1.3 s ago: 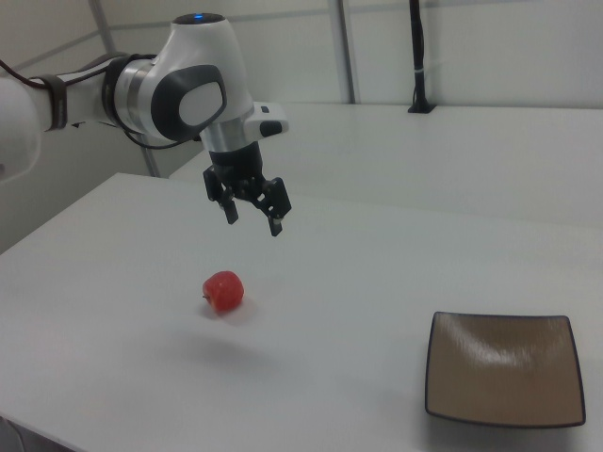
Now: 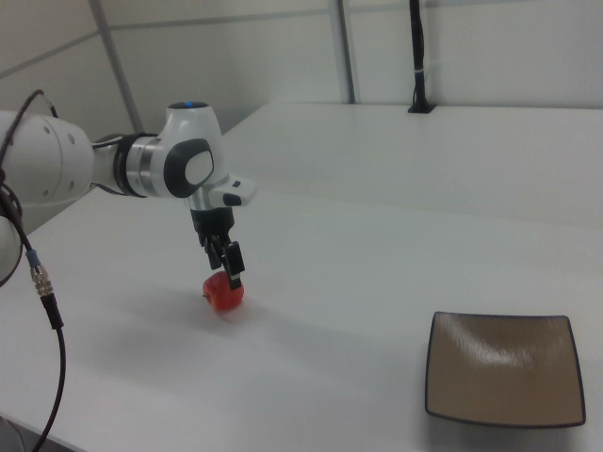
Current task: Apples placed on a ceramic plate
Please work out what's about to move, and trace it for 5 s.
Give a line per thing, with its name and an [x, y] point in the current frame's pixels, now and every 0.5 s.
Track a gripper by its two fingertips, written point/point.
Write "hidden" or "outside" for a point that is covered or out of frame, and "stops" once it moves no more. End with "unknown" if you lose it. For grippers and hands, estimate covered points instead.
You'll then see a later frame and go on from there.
red apple: [223, 291] [222, 293] [223, 292] [252, 282] [313, 268] [371, 274] [415, 290] [451, 318] [484, 345] [490, 358] [495, 367]
gripper: [236, 287]/[218, 269] [233, 298]/[216, 281] [228, 297]/[216, 285] [247, 277]/[235, 265] [314, 267]/[302, 254] [380, 282]/[365, 269] [426, 291]/[409, 277] [454, 322]/[434, 304] [459, 332]/[431, 310] [456, 326]/[428, 304] [404, 302]/[372, 281]

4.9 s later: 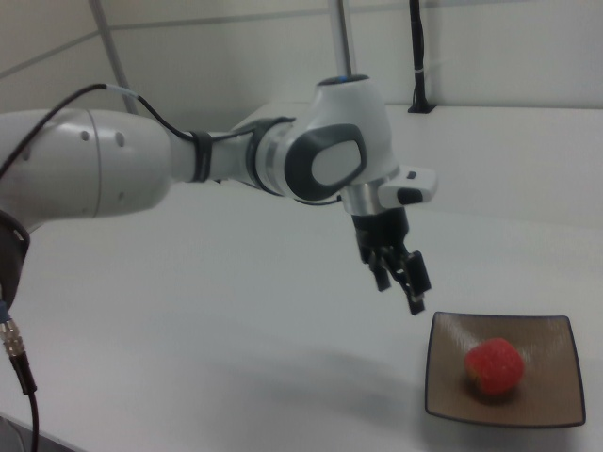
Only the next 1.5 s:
gripper: [420, 312]/[390, 292] [354, 264]/[321, 245] [272, 242]/[238, 228] [235, 238]/[200, 228]

